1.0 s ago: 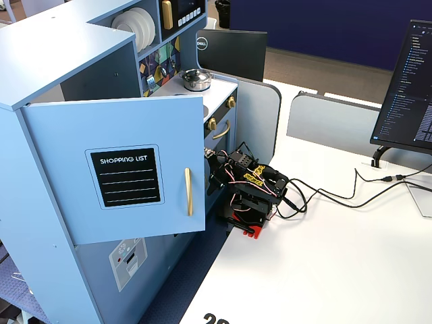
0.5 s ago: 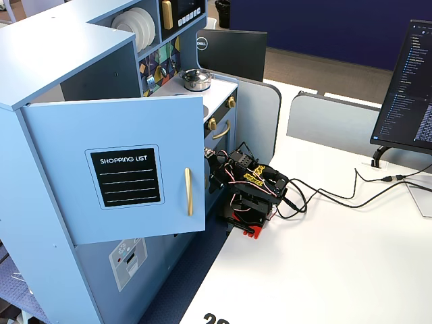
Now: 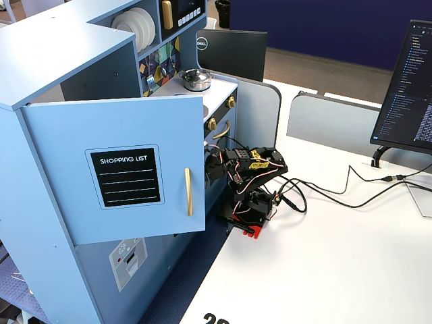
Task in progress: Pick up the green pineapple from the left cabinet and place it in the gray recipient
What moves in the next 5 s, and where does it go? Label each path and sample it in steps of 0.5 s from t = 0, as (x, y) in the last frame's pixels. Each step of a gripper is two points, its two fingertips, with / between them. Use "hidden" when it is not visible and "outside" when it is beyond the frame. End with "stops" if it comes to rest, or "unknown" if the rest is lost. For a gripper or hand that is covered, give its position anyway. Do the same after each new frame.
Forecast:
green toy pineapple: hidden hidden hidden hidden hidden hidden hidden hidden (192, 95) (169, 93) hidden
black robot gripper: (180, 182)/(179, 176) (167, 179)/(167, 166) (159, 179)/(158, 165) (151, 179)/(151, 165) (145, 177)/(144, 166) (142, 175)/(142, 167) (149, 163)/(150, 156) (167, 135)/(169, 126) (184, 106)/(188, 97) (159, 108)/(164, 98) (149, 119)/(154, 107)

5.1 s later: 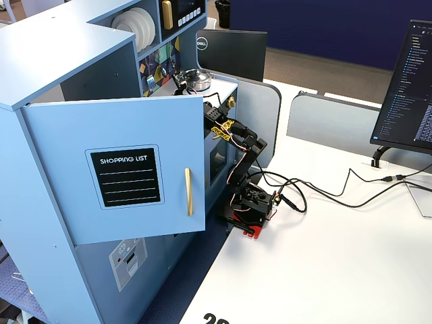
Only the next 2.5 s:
black robot gripper: (146, 122)/(152, 109) (161, 147)/(164, 137) (175, 172)/(175, 164) (189, 193)/(187, 187) (196, 196)/(194, 191) (196, 196)/(194, 191)

